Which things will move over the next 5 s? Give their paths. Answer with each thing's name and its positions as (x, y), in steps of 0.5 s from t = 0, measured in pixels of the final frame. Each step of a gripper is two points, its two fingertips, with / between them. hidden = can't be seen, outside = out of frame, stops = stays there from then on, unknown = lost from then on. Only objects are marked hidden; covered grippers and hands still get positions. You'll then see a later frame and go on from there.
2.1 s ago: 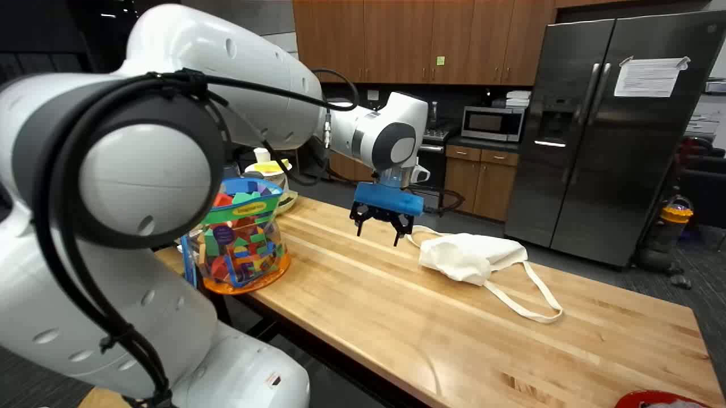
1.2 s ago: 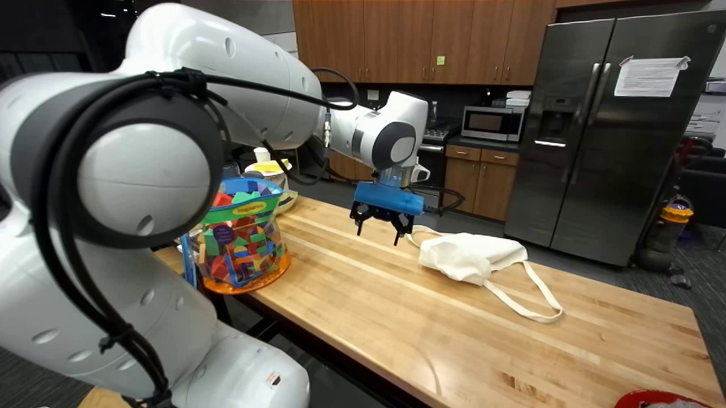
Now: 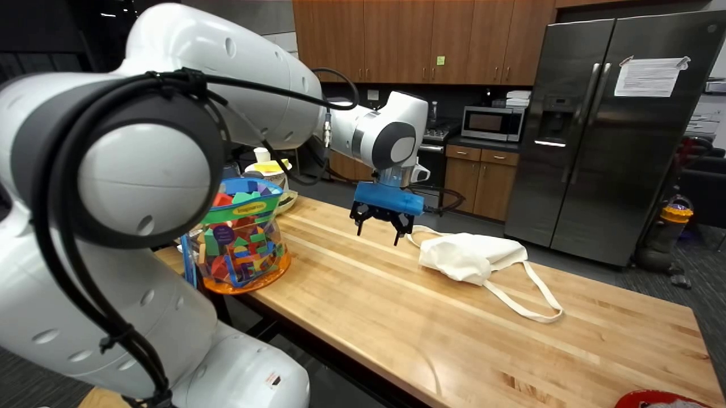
gripper: (394, 245)/(361, 236) (402, 233)/(369, 225) (425, 208)/(391, 203) (453, 204)/(419, 201) (474, 214)/(440, 211) (476, 218)/(442, 215) (474, 219)/(441, 216) (456, 227)/(425, 222) (450, 251)/(421, 246) (459, 261)/(431, 256) (454, 263)/(442, 261)

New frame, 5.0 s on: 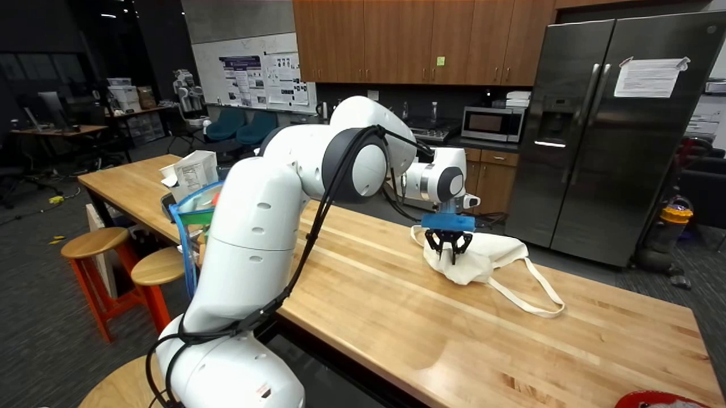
cream canvas tote bag: (476, 261) (471, 257) (461, 254) (451, 257) (439, 268) (426, 285) (422, 292) stops
gripper: (454, 263)/(442, 261) (444, 258)/(442, 258) (433, 245)/(431, 245) (424, 252)/(422, 252) (418, 279)/(416, 279) (409, 313)/(407, 313) (409, 321)/(407, 321) stops

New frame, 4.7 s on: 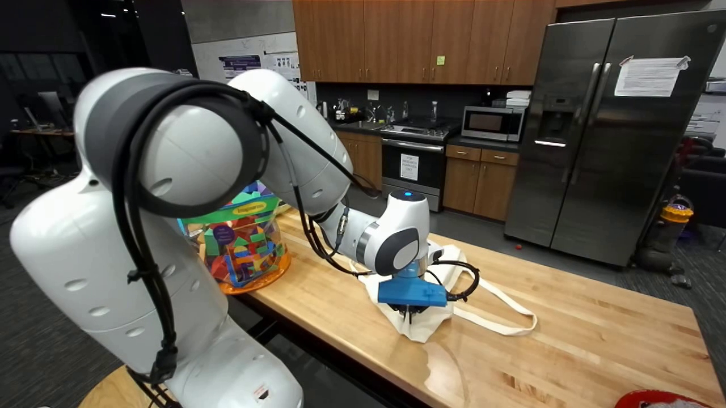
cream canvas tote bag: (422, 292) (422, 292) (422, 289) (422, 267) (409, 249) (403, 239) (395, 210) (375, 169) (354, 128) (339, 115) (326, 113)
gripper: (409, 322)/(407, 321) (409, 322)/(407, 321) (408, 319)/(407, 319) (397, 273)/(396, 273) (381, 255)/(380, 255) (391, 236)/(390, 236) (390, 162)/(389, 163) (365, 105)/(364, 106) (347, 52)/(347, 53) (325, 31)/(325, 32) (316, 28)/(316, 30)

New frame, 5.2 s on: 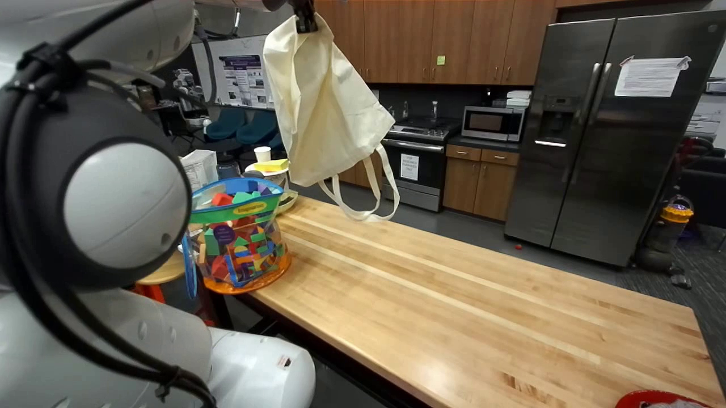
cream canvas tote bag: (321, 113) (315, 124) (296, 155) (280, 158) (269, 177) (260, 199) (261, 203) stops
gripper: (315, 28)/(316, 30) (307, 41)/(307, 43) (279, 87)/(279, 88) (252, 87)/(253, 89) (219, 114)/(220, 115) (216, 156)/(216, 157) (219, 179)/(220, 180) (220, 179)/(221, 180) (221, 174)/(224, 182) stops

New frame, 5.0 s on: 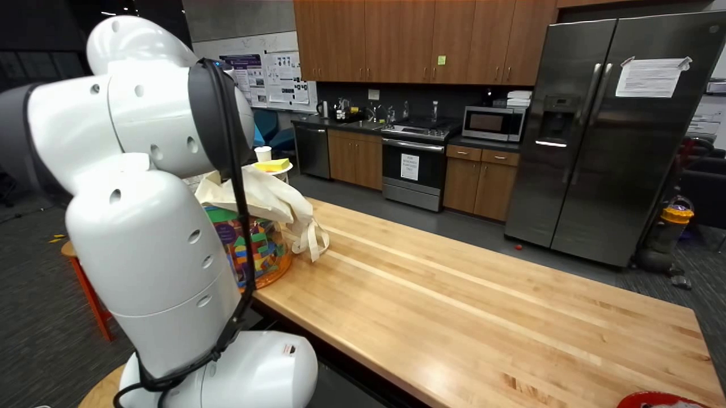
cream canvas tote bag: (264, 204) (266, 204) (269, 204) (277, 202) (300, 205) (319, 220) (337, 240) (352, 255) (362, 261) (373, 267) (388, 273)
gripper: (223, 173)/(226, 183) (229, 180)/(229, 180) (237, 171)/(237, 172) (260, 148)/(260, 148) (299, 151)/(299, 152) (318, 182)/(318, 183) (340, 214)/(340, 214) (388, 274)/(387, 275) (394, 284)/(393, 285) (408, 286)/(407, 286) (426, 276)/(425, 276)

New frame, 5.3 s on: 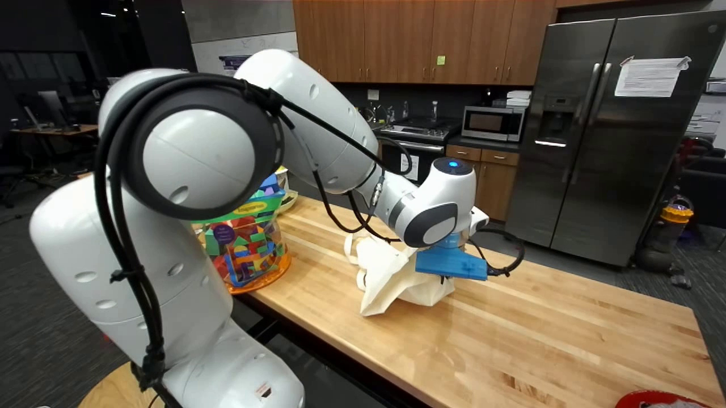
cream canvas tote bag: (399, 277) (415, 290) (435, 302) (458, 308) (476, 303) (495, 298) (500, 299) (501, 300) (501, 300) (497, 287) (488, 263)
gripper: (444, 282)/(443, 282) (467, 306)/(466, 305) (488, 319)/(487, 318) (524, 320)/(523, 320) (544, 287)/(543, 287) (552, 283)/(551, 283) (554, 276)/(553, 277) (556, 274)/(556, 275) (554, 270)/(553, 270) (545, 260)/(544, 261) (481, 183)/(480, 184)

